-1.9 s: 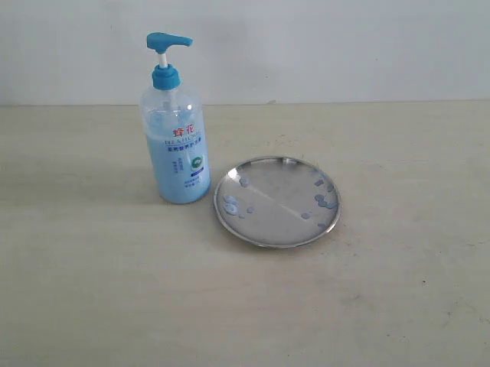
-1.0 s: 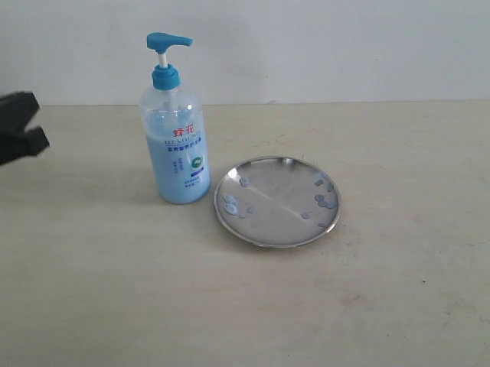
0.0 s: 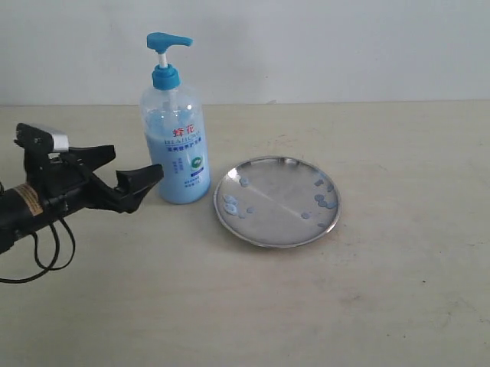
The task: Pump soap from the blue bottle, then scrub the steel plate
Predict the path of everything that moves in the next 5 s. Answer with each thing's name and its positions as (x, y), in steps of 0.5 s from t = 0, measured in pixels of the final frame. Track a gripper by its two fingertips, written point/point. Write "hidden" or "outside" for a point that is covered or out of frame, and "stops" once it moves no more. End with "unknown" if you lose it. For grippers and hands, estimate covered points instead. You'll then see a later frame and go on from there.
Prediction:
blue soap pump bottle: (175, 130) (182, 128) (183, 124) (177, 121) (178, 120) (181, 119) (184, 119) (184, 118) (189, 117) (195, 119) (197, 119)
robot's left gripper: (118, 149)/(161, 169) (167, 136)/(206, 161) (168, 129)/(210, 145) (169, 128)/(205, 141) (169, 127)/(204, 141) (168, 120)/(204, 144) (168, 115)/(204, 145) (171, 117)/(206, 146) (177, 120)/(212, 148) (183, 122)/(218, 150) (182, 121)/(217, 150)
robot's right gripper: outside outside outside outside outside outside outside outside (310, 68)/(310, 68) (230, 6)/(230, 6) (187, 18)/(187, 18)

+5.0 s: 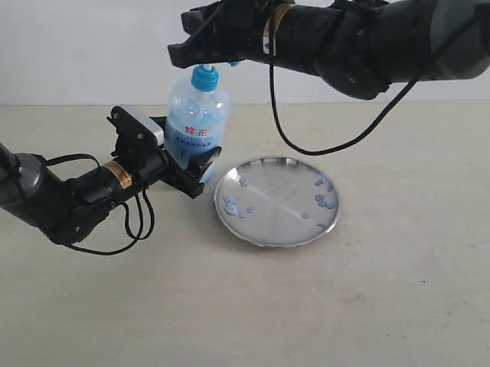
blue soap pump bottle: (197, 119) (197, 119) (196, 119) (196, 119) (196, 119) (195, 119) (191, 119) (187, 119) (186, 119) (181, 117) (171, 114)
robot's left gripper: (182, 121)/(217, 150) (182, 121)/(217, 150) (182, 121)/(217, 150) (181, 121)/(217, 150) (181, 121)/(217, 150) (181, 121)/(216, 149) (178, 120)/(213, 147) (178, 120)/(213, 148) (177, 120)/(213, 147) (168, 121)/(206, 141) (166, 128)/(203, 138)
robot's right gripper: (187, 18)/(187, 18) (191, 8)/(191, 8) (198, 32)/(198, 32) (224, 8)/(224, 8) (221, 14)/(221, 14) (214, 29)/(214, 29) (192, 48)/(192, 48) (194, 56)/(194, 56) (188, 50)/(188, 50) outside outside

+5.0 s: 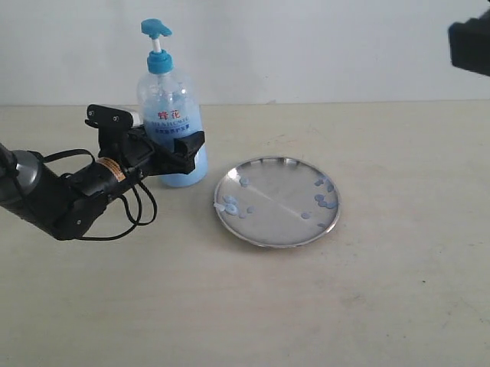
robot's left gripper: (166, 128)/(203, 138) (162, 136)/(208, 148) (147, 83)/(200, 99) (88, 47)/(155, 70) outside outside/(20, 181) outside outside outside stops
robot's right gripper: outside (440, 18)/(440, 18) (451, 28)/(451, 28) (453, 24)/(453, 24) (452, 25)/(452, 25) (449, 30)/(449, 30) (448, 31)/(448, 31) (290, 121)/(290, 121) (244, 175)/(244, 175) (298, 190)/(298, 190) (319, 176)/(319, 176)

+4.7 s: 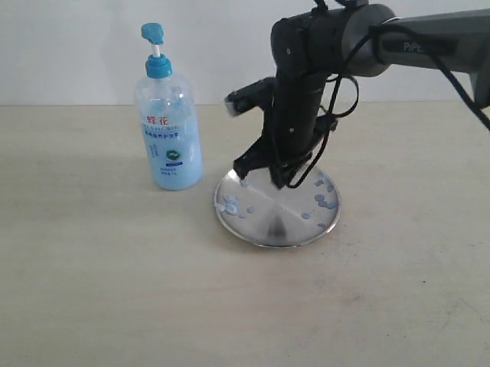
robot's right gripper: (278, 177)/(278, 177) (284, 193)/(284, 193) (293, 199)/(293, 199) (324, 173)/(324, 173) (332, 68)/(332, 68) (466, 125)/(466, 125) outside outside outside stops

